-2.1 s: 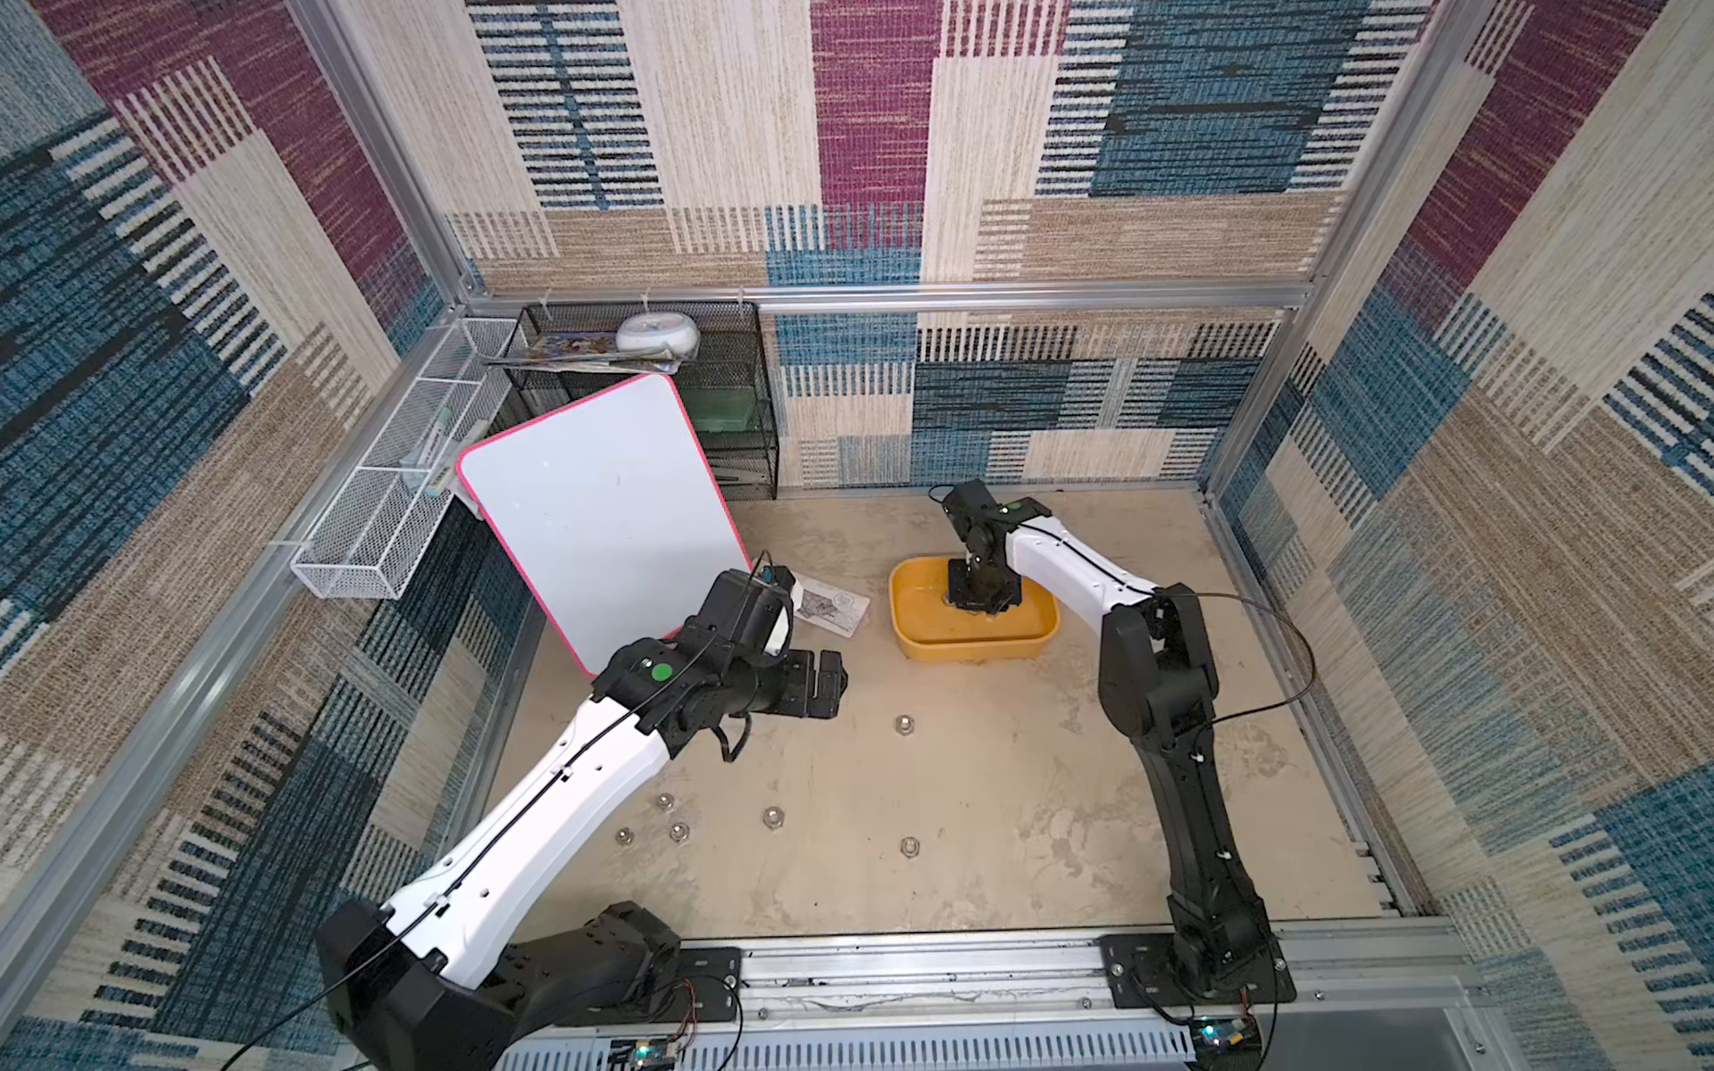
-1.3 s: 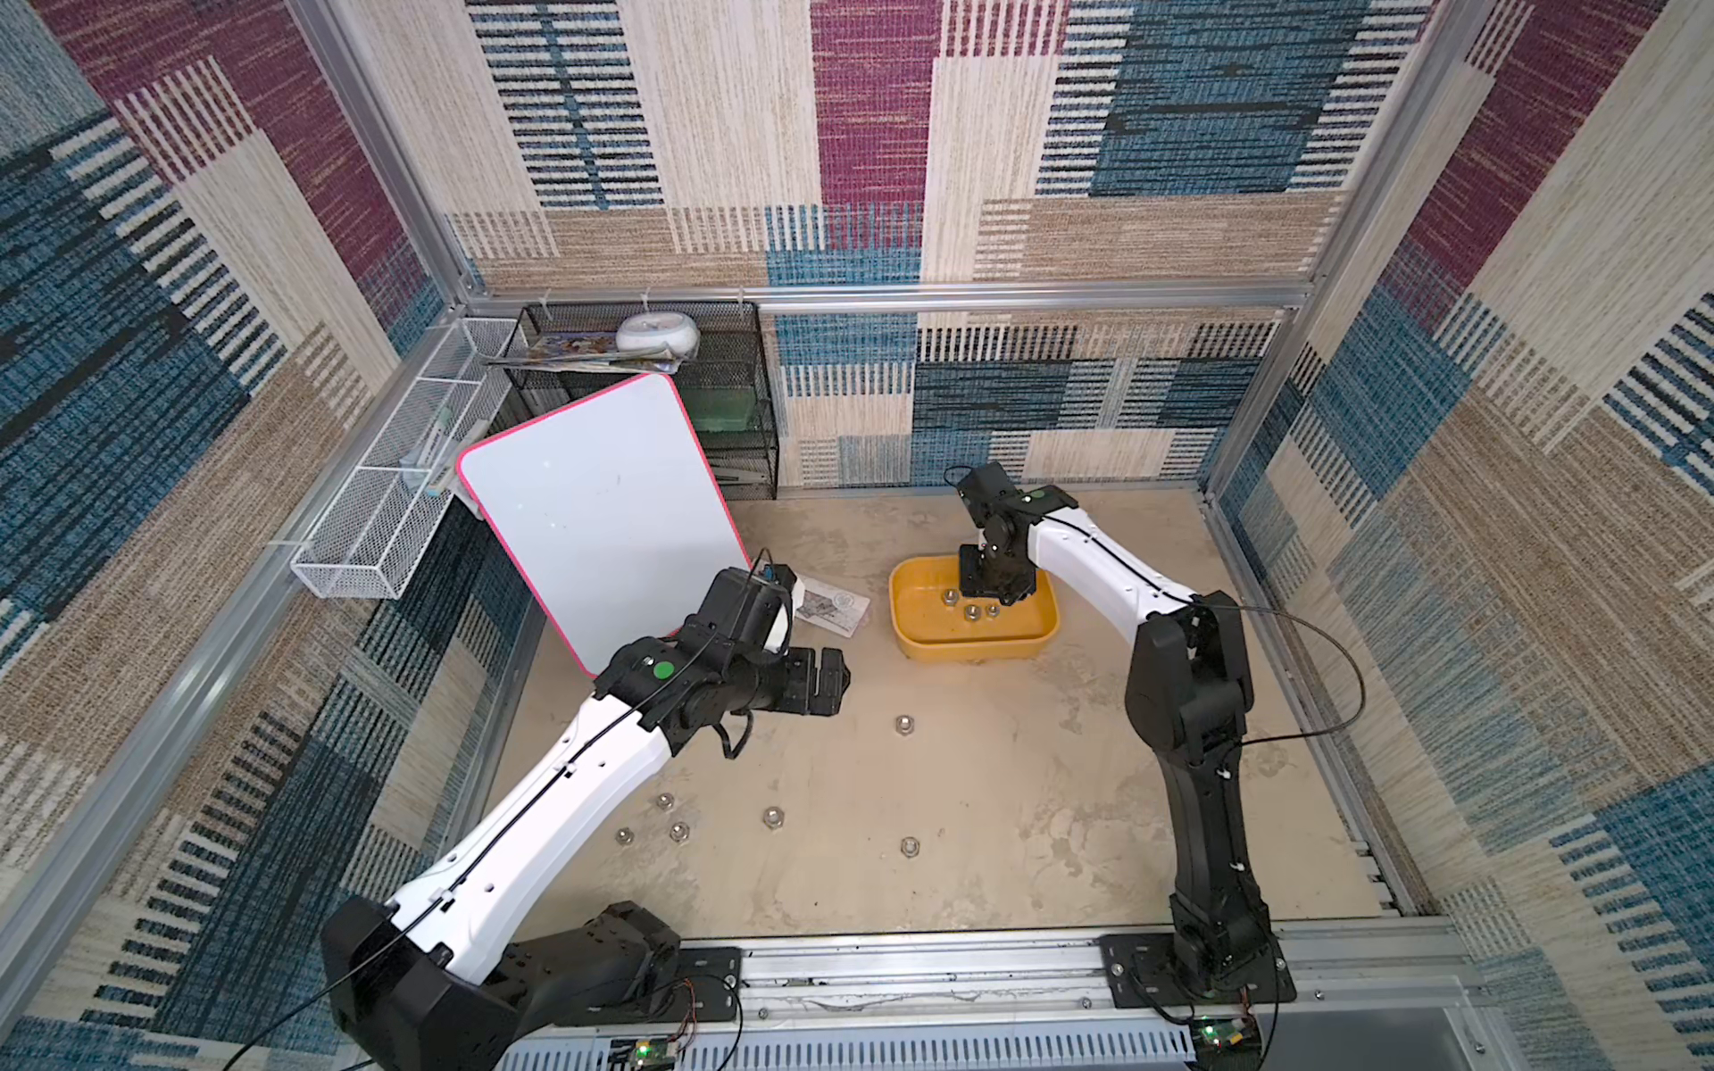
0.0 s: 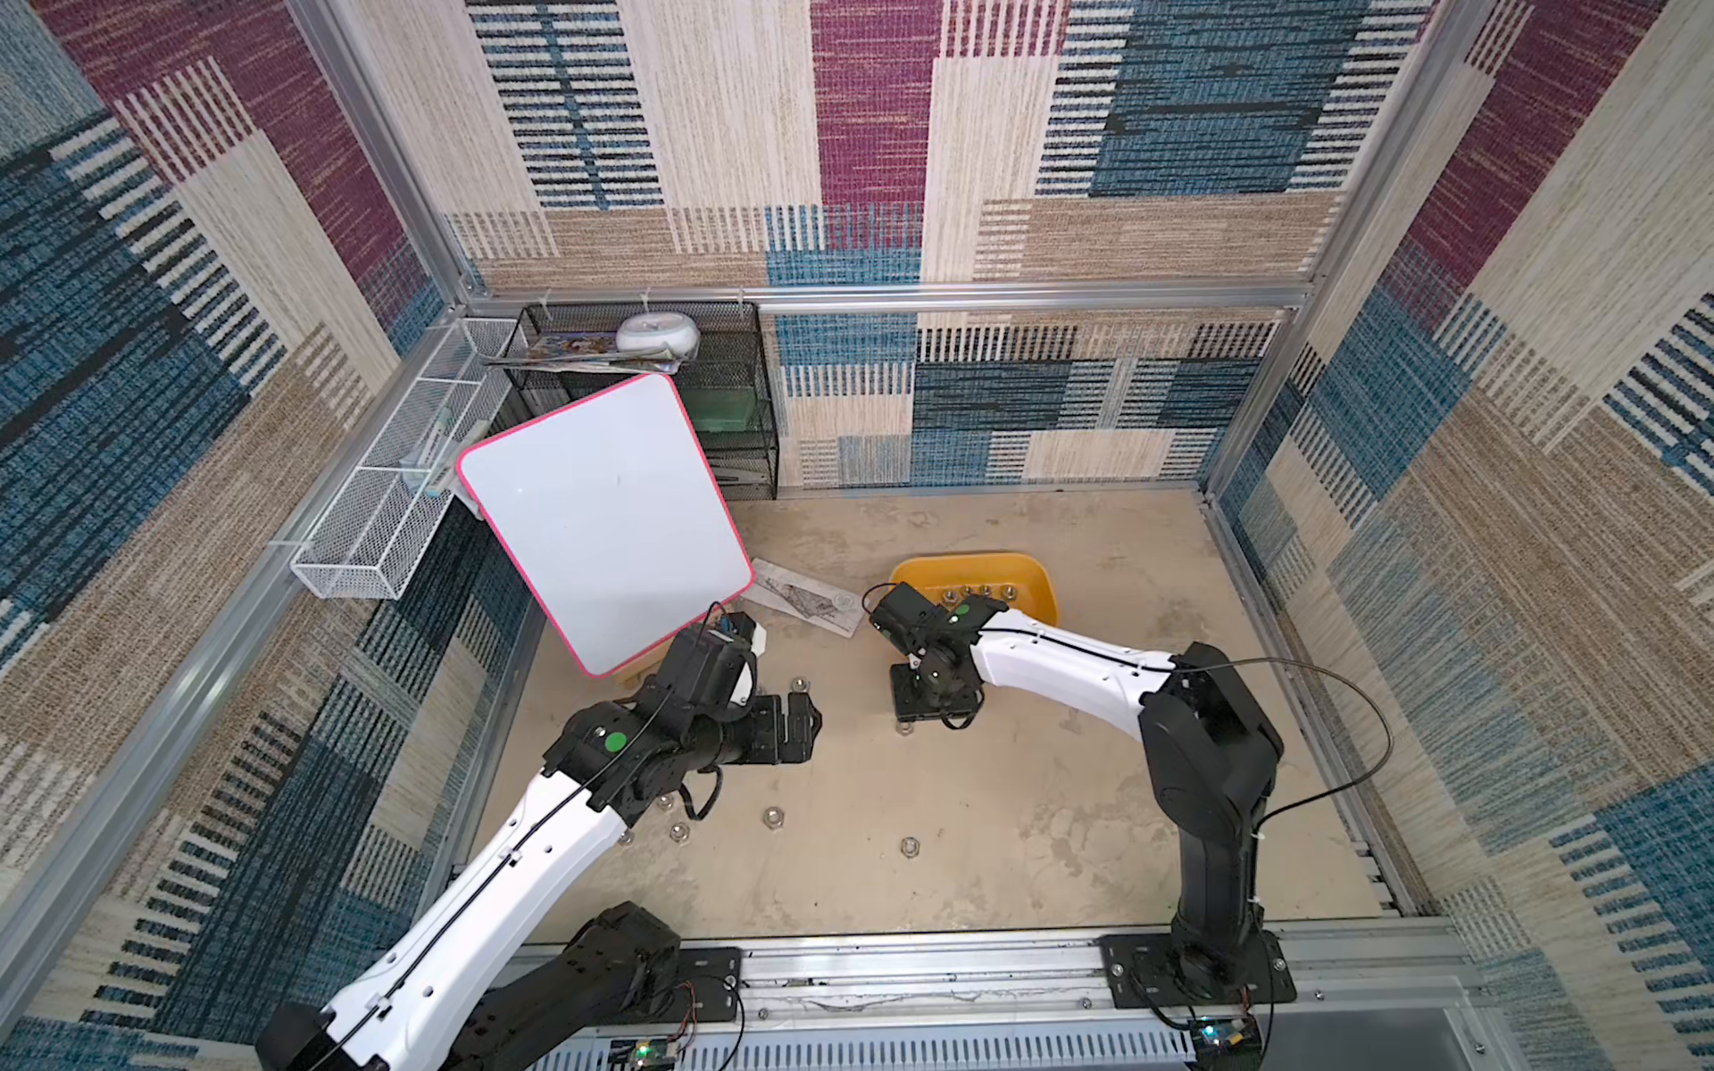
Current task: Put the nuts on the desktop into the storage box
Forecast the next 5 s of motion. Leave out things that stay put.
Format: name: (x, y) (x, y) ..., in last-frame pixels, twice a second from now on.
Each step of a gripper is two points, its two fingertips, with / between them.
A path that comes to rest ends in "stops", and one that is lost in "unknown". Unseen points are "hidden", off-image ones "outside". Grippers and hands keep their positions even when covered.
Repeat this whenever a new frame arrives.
silver metal nut: (905, 723) hidden hidden hidden hidden hidden hidden (921, 597) hidden (921, 597) (921, 597)
robot's left gripper: (748, 723)/(820, 721) (738, 734)/(811, 731) (739, 734)/(812, 731) (742, 727)/(815, 725) (748, 711)/(822, 711) (749, 700)/(823, 701) (746, 697)/(820, 699) (744, 700)/(818, 702) (743, 721)/(816, 721) (748, 742)/(819, 742) (738, 769)/(808, 769)
robot's right gripper: (906, 711)/(937, 708) (891, 727)/(922, 725) (898, 728)/(914, 726) (910, 668)/(926, 667) (934, 600)/(950, 600) (924, 596)/(939, 596) (917, 597)/(938, 596) (918, 581)/(943, 581) (923, 656)/(954, 653) (909, 752)/(944, 749) (895, 819)/(931, 815)

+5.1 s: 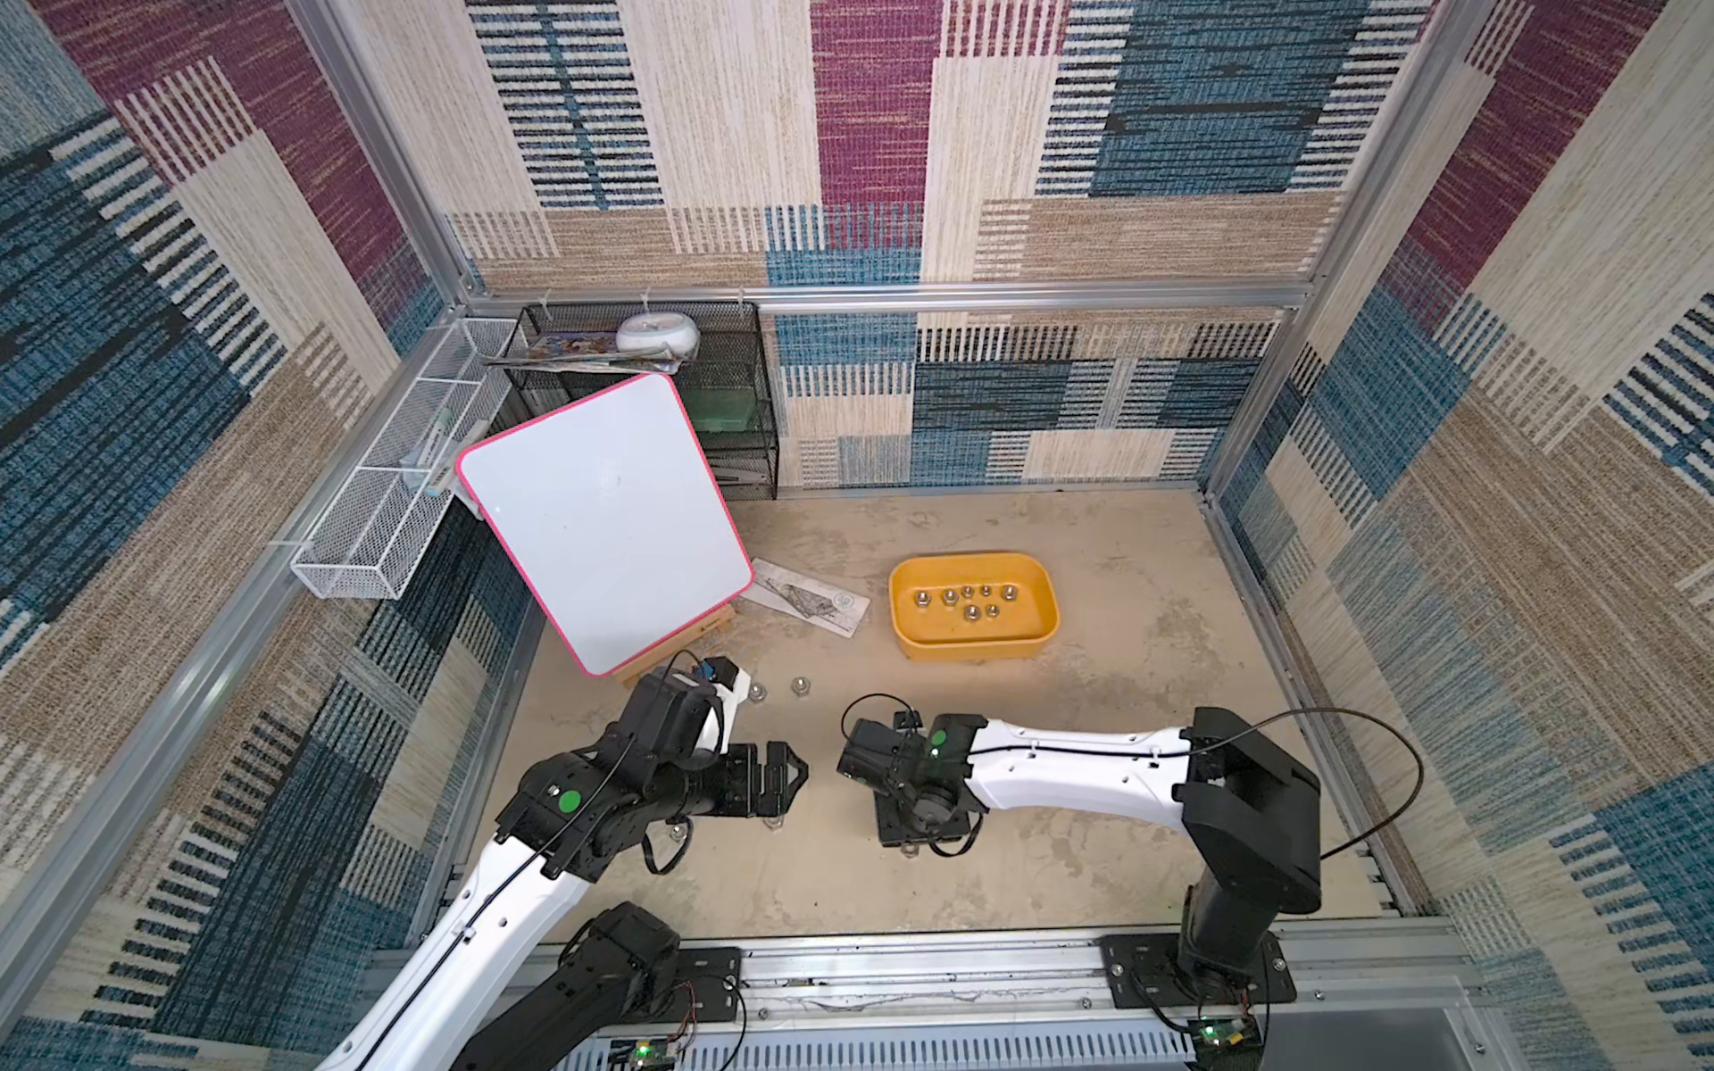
silver metal nut: (908, 846) hidden hidden hidden hidden hidden hidden (943, 619) hidden (943, 619) (943, 619)
robot's left gripper: (736, 772)/(806, 771) (733, 775)/(803, 775) (733, 776)/(803, 775) (731, 773)/(802, 770) (733, 745)/(806, 735) (753, 694)/(827, 683) (752, 688)/(826, 677) (746, 696)/(820, 684) (732, 733)/(805, 715) (732, 789)/(784, 764) (728, 834)/(768, 809)
robot's right gripper: (893, 829)/(927, 826) (895, 852)/(927, 850) (901, 844)/(918, 843) (922, 746)/(939, 747) (956, 625)/(972, 626) (939, 597)/(953, 597) (932, 613)/(949, 612) (935, 597)/(961, 596) (937, 617)/(997, 611) (942, 689)/(988, 670) (946, 721)/(987, 695)

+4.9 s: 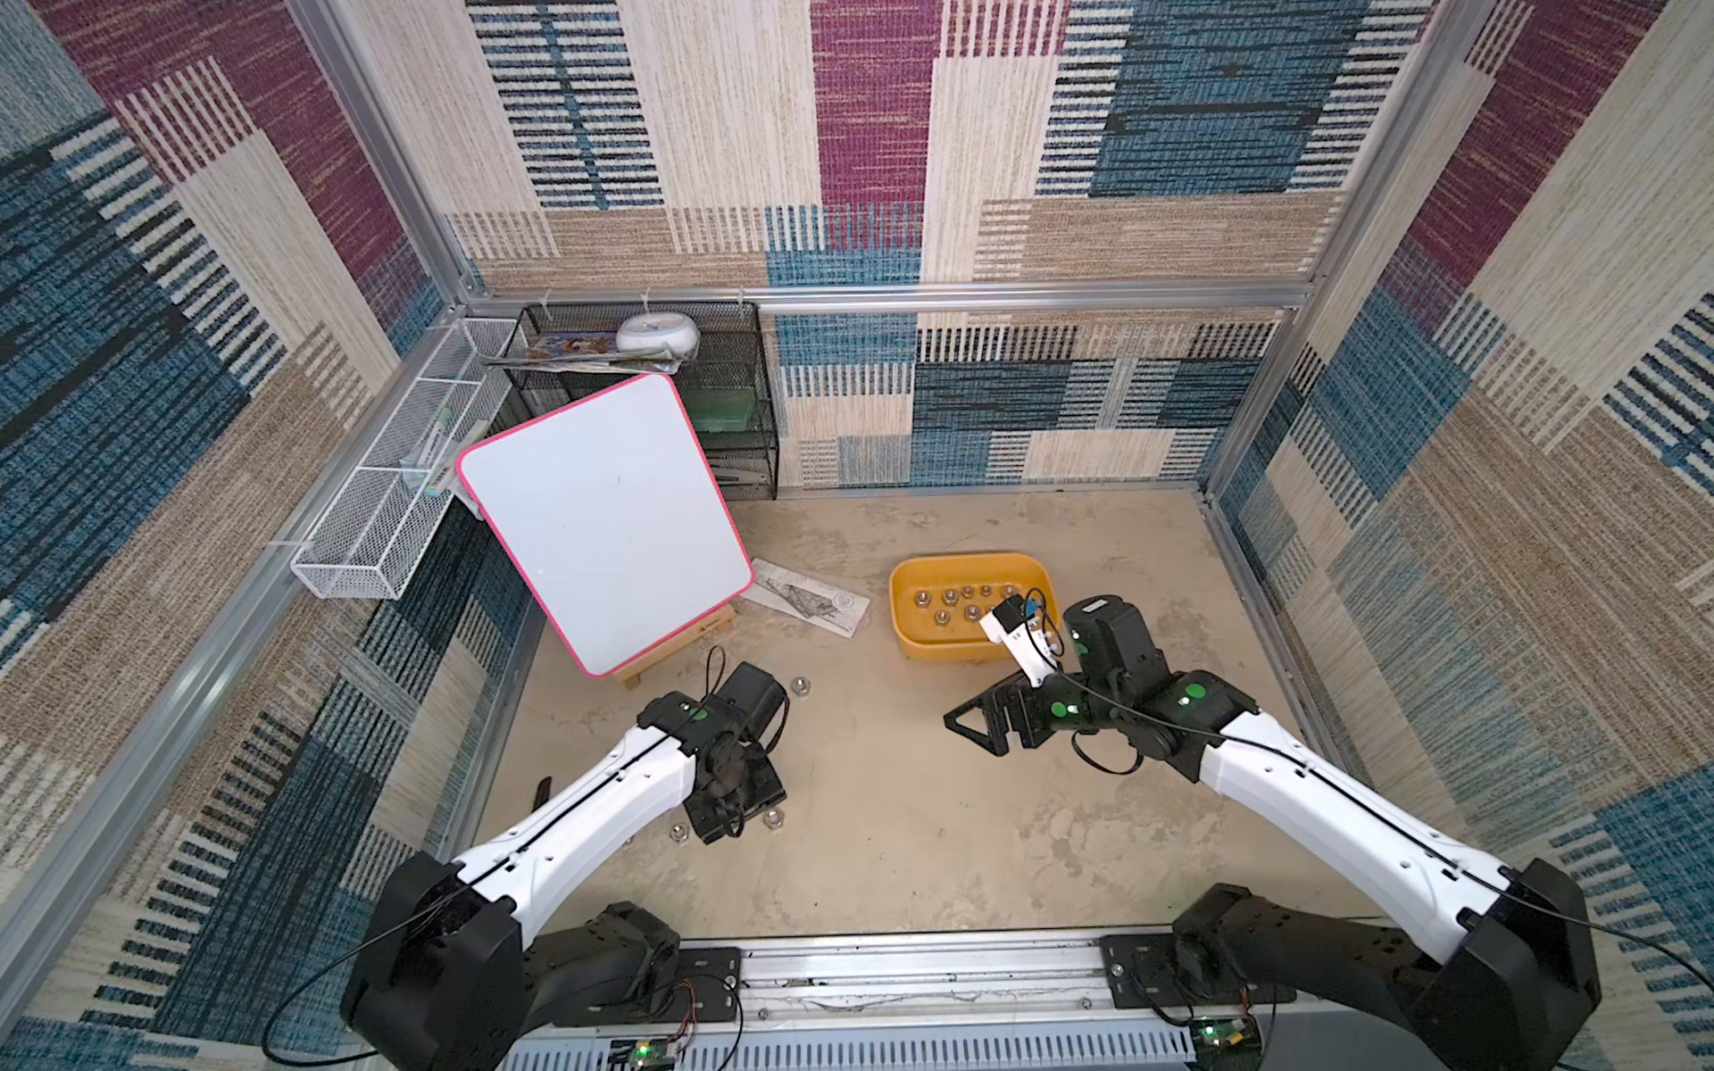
silver metal nut: (771, 817) hidden hidden hidden hidden hidden hidden hidden hidden (913, 616) (913, 616)
robot's left gripper: (729, 825)/(770, 801) (739, 846)/(780, 819) (761, 832)/(791, 812) (767, 827)/(782, 818) (805, 748)/(822, 740) (881, 637)/(897, 632) (912, 618)/(928, 615) (916, 622)/(931, 619) (913, 624)/(928, 622) (907, 606)/(942, 600) (876, 580)/(920, 570)
robot's right gripper: (946, 720)/(987, 694) (940, 727)/(980, 700) (938, 728)/(979, 703) (938, 725)/(980, 699) (952, 702)/(1002, 682) (977, 679)/(1034, 668) (994, 665)/(1054, 661) (997, 667)/(1057, 665) (1001, 668)/(1061, 667) (1000, 661)/(1061, 663) (984, 614)/(1000, 615)

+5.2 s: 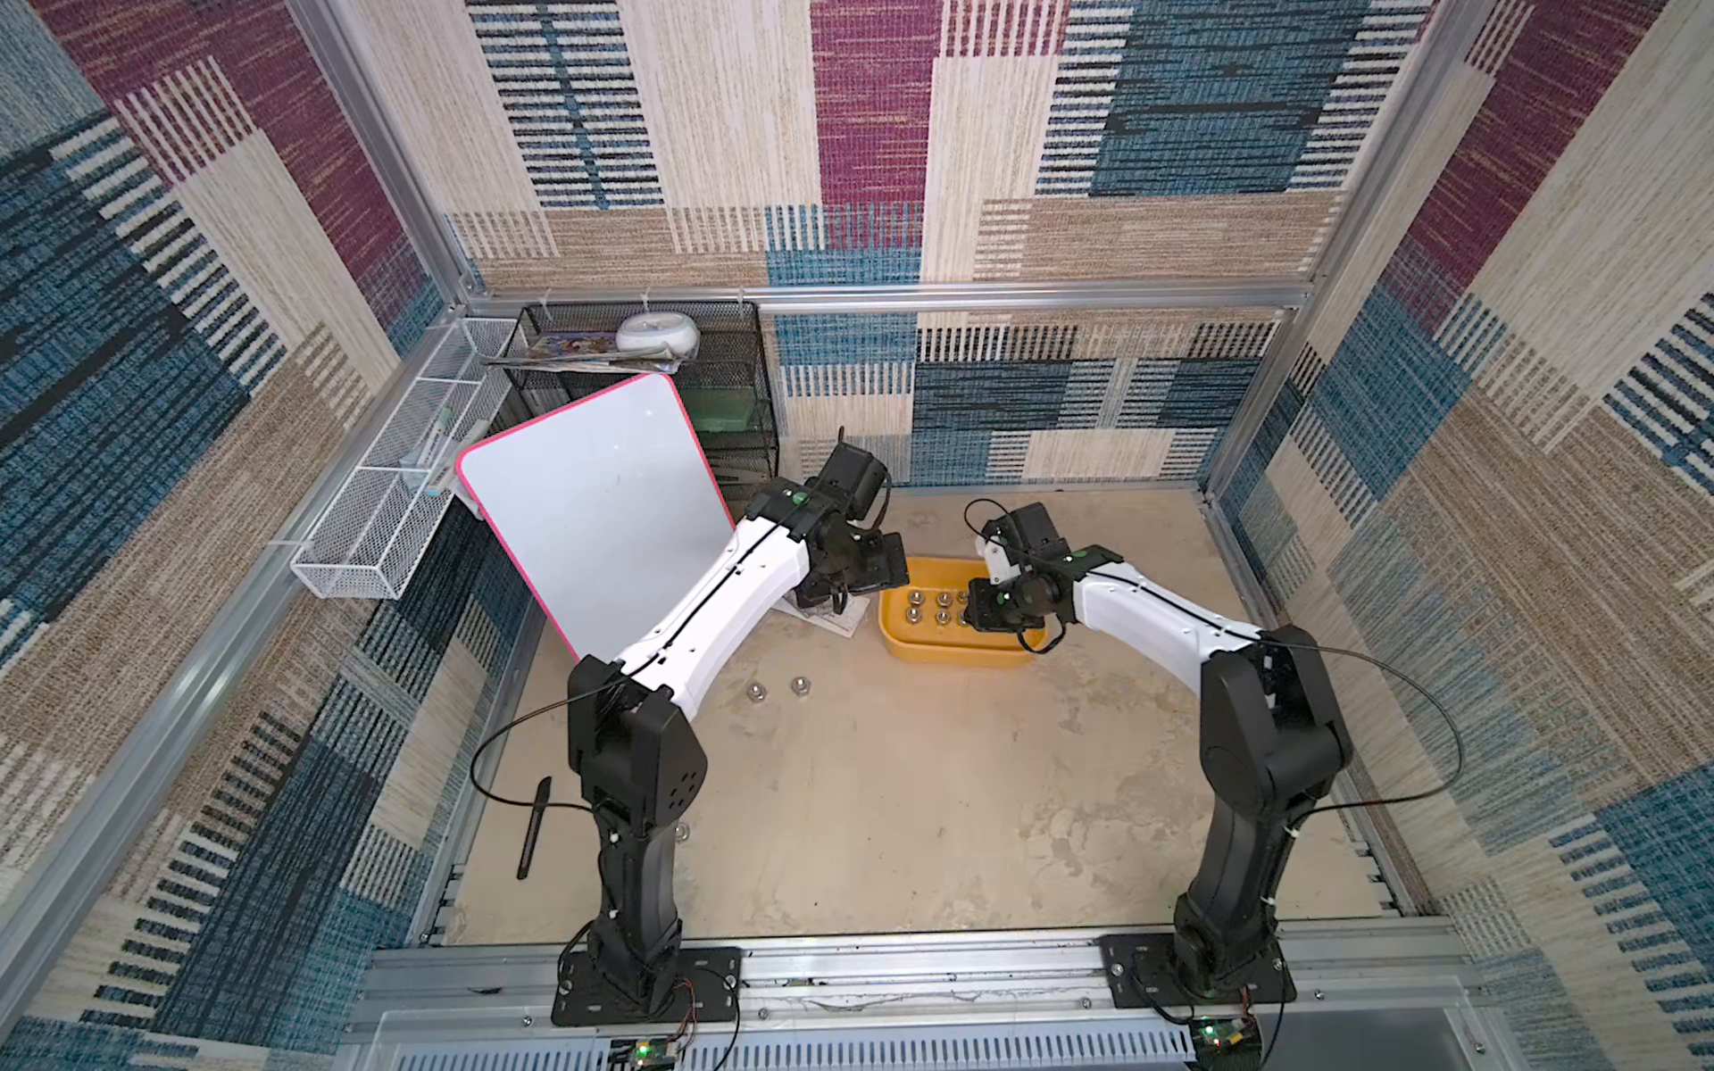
yellow storage box: (964, 610) (961, 634) (953, 694) (945, 737) (932, 749) stops
silver metal nut: (916, 597) (911, 621) (903, 656) hidden hidden hidden (873, 726) stops
silver metal nut: (943, 619) hidden hidden hidden hidden hidden (903, 750) stops
silver metal nut: (913, 616) (909, 639) (903, 675) hidden hidden hidden (868, 747) stops
robot's left gripper: (833, 594)/(899, 577) (770, 630)/(840, 607) (744, 659)/(815, 634) (726, 691)/(799, 667) (723, 684)/(797, 661) (715, 685)/(790, 664) (687, 756)/(739, 729) (669, 857)/(708, 824) (671, 844)/(702, 817) (669, 847)/(694, 823) (676, 833)/(689, 820)
robot's right gripper: (964, 617)/(977, 617) (932, 659)/(945, 658) (910, 743)/(924, 741) (881, 779)/(897, 777) (834, 782)/(851, 777) (850, 735)/(893, 722) (877, 695)/(936, 666) (878, 681)/(930, 648) stops

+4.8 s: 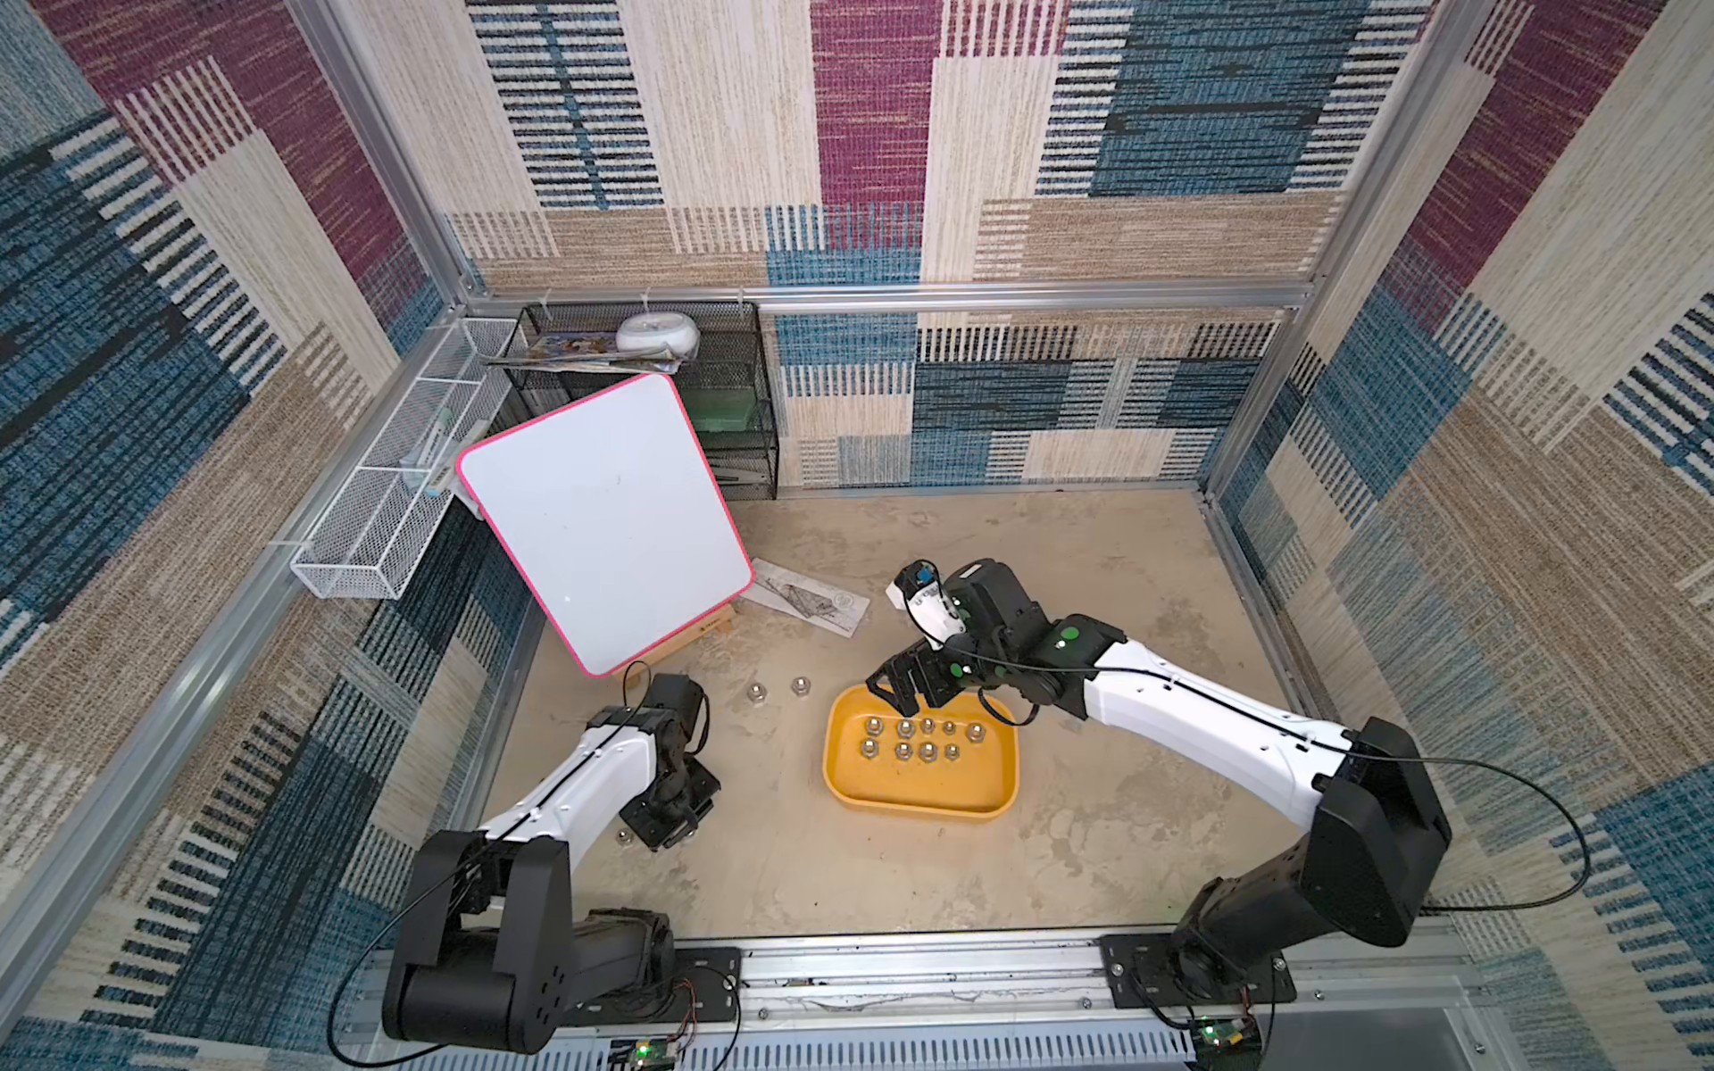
robot's left gripper: (679, 837)/(692, 824) (688, 783)/(703, 770) (797, 718)/(814, 709) (867, 747)/(885, 743) (878, 766)/(895, 763) (875, 760)/(906, 754) (827, 698)/(858, 688) (782, 683)/(819, 672) (788, 690)/(819, 681) stops
robot's right gripper: (869, 685)/(919, 652) (891, 679)/(944, 653) (929, 692)/(985, 670) (965, 698)/(1025, 682) (978, 702)/(1041, 689) (976, 707)/(1038, 694) (947, 719)/(998, 698) (935, 724)/(981, 699) stops

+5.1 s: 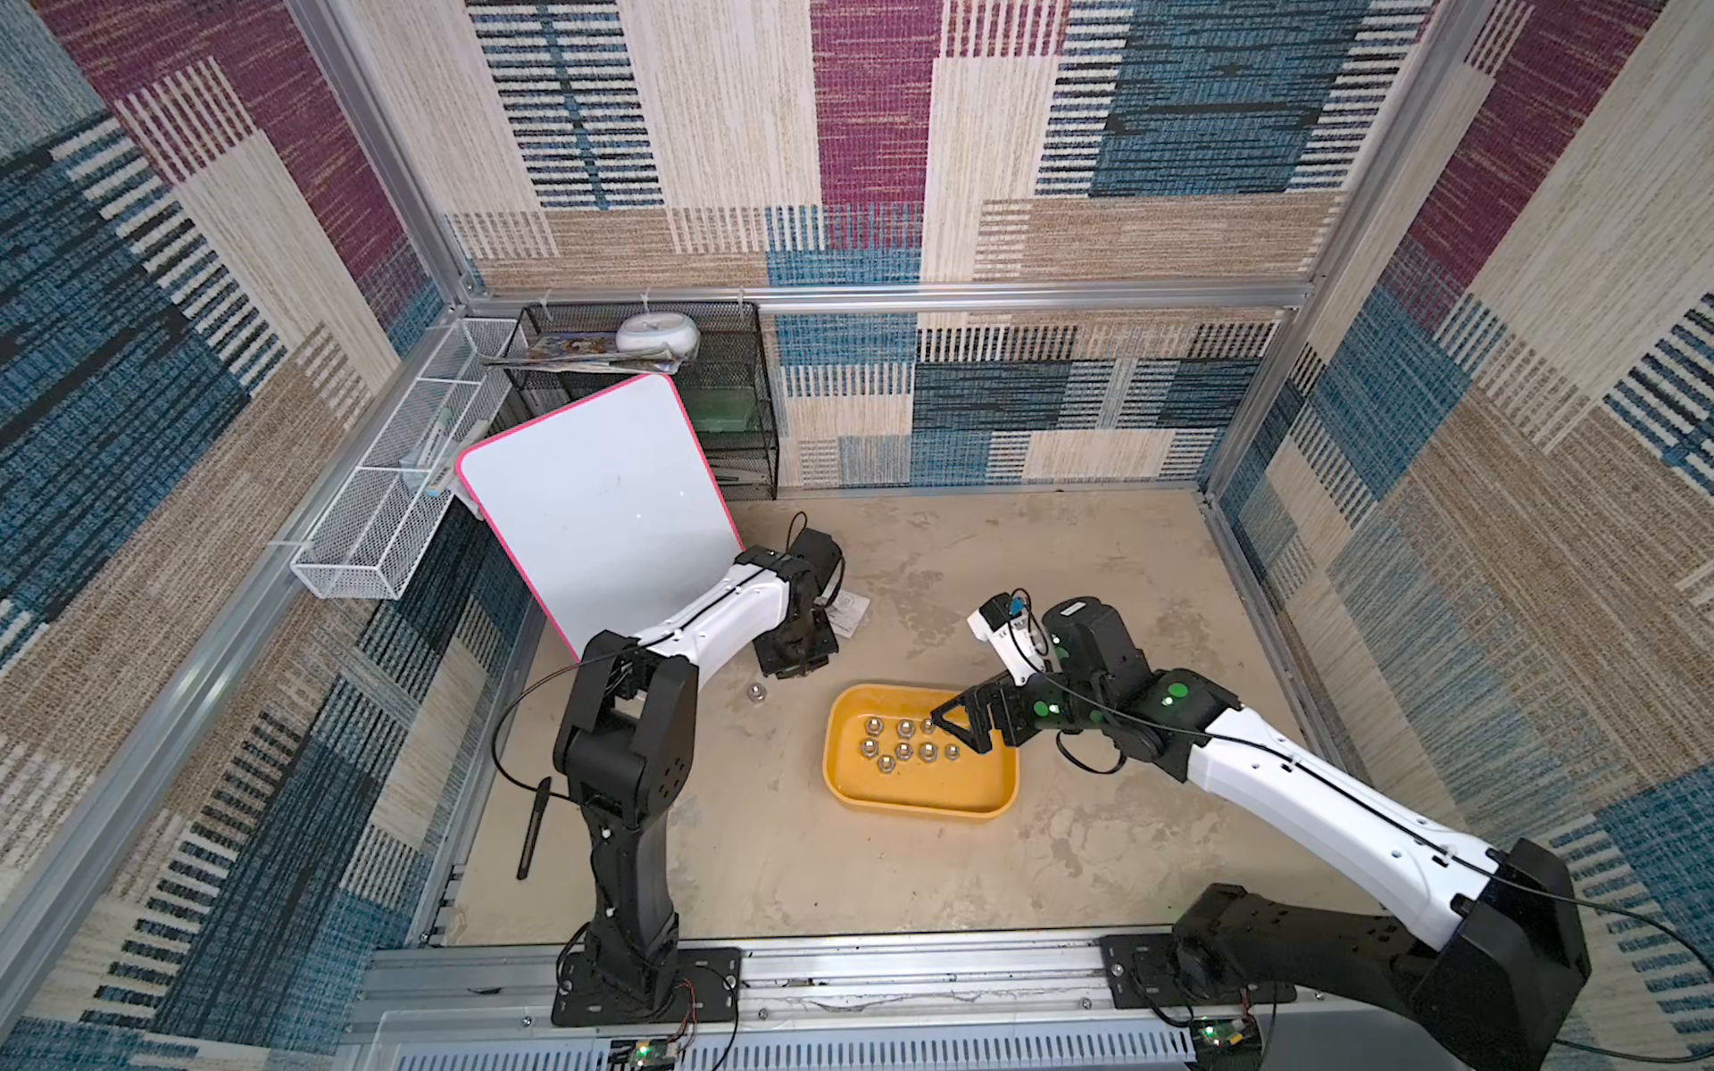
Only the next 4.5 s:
robot's left gripper: (796, 674)/(813, 668) (840, 689)/(859, 685) (898, 756)/(917, 754) (908, 785)/(927, 783) (902, 779)/(933, 776) (867, 727)/(904, 719) (768, 716)/(807, 702) (748, 704)/(783, 691) stops
robot's right gripper: (933, 716)/(980, 691) (953, 727)/(1000, 702) (981, 749)/(1030, 729) (998, 764)/(1046, 747) (1001, 768)/(1050, 753) (1001, 771)/(1050, 756) (975, 745)/(1027, 735) (955, 725)/(1007, 718) (944, 718)/(997, 711) (941, 717)/(993, 710)

